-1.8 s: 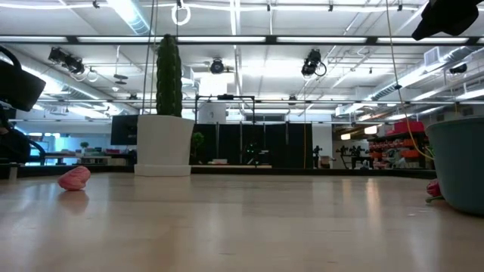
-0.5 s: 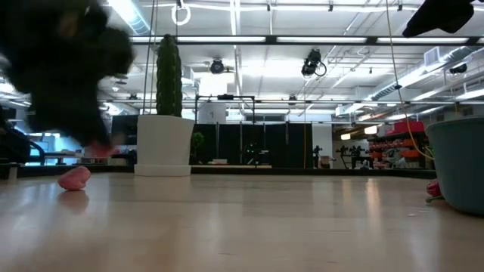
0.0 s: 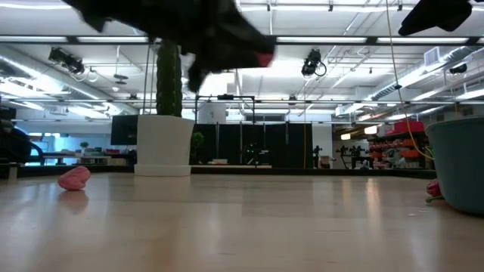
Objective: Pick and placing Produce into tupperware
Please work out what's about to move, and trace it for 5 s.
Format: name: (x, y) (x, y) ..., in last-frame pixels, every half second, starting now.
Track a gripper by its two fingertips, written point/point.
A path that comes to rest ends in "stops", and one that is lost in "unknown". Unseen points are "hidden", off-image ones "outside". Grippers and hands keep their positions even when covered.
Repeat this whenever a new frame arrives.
pink rosebud: (262, 57) (454, 63) hidden hidden hidden hidden hidden hidden hidden hidden hidden
robot's left gripper: (269, 60)/(273, 48) (457, 63)/(479, 48) (460, 135)/outside (329, 107)/(347, 104) (192, 72)/(195, 73) (74, 94)/(78, 97) (61, 152)/(63, 158) (68, 160)/(71, 166) (73, 182)/(78, 187) (90, 180)/(100, 184) (77, 182)/(84, 186)
robot's right gripper: (405, 27)/(401, 34) (399, 25)/(396, 32) (399, 26)/(397, 33) (400, 26)/(397, 34) (407, 29)/(403, 36) (414, 33)/(409, 40) (413, 40)/(408, 45) stops

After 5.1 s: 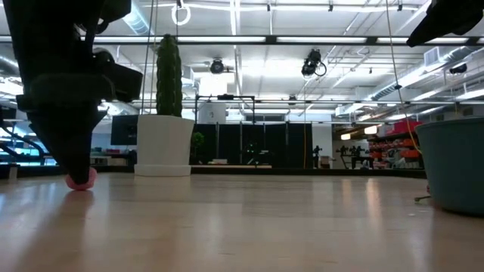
pink rosebud: (81, 178) (207, 104) (334, 30) hidden hidden hidden hidden hidden hidden hidden hidden
teal plastic container: (464, 165) (464, 165) (464, 165) (464, 165) (464, 165) (464, 165) (461, 165) (459, 165) (401, 165) (321, 164) (303, 164)
robot's left gripper: (80, 182)/(86, 185) (225, 110)/(229, 105) (301, 23)/(304, 14) outside outside (477, 82)/outside (385, 86)/(394, 83) (370, 61)/(371, 61) (346, 36)/(347, 36) (308, 38)/(310, 38) (282, 6)/(283, 6)
robot's right gripper: (412, 38)/(408, 45) (412, 38)/(408, 44) (399, 32)/(397, 38) (397, 31)/(395, 36) (401, 33)/(398, 38) (478, 32)/(474, 36) outside outside outside (399, 165)/(399, 165) outside/(482, 111)

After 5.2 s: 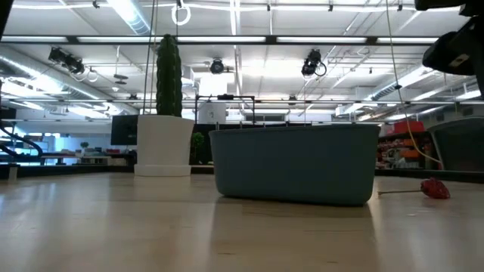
red rose with stem: (430, 189) (430, 189) (430, 189) (430, 189) (426, 171) (411, 101) hidden hidden hidden hidden hidden
robot's right gripper: outside outside/(447, 140) (448, 185)/(416, 174) (448, 199)/(421, 189) (441, 195)/(433, 193) (400, 89)/(398, 91) (329, 106)/(324, 109) (350, 56)/(333, 70) outside outside/(458, 34) outside

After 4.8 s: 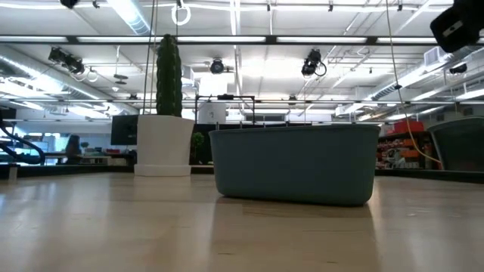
robot's left gripper: outside outside outside (117, 20)/(112, 14) (116, 54)/(111, 48) (113, 76)/(107, 71) (105, 92)/(99, 88) (105, 93)/(99, 87) (110, 73)/(104, 66) (126, 59)/(124, 52) (126, 58)/(124, 51)
robot's right gripper: outside/(462, 1) outside outside/(437, 1) (451, 10)/(428, 30) (433, 58)/(416, 72) outside outside outside outside outside outside

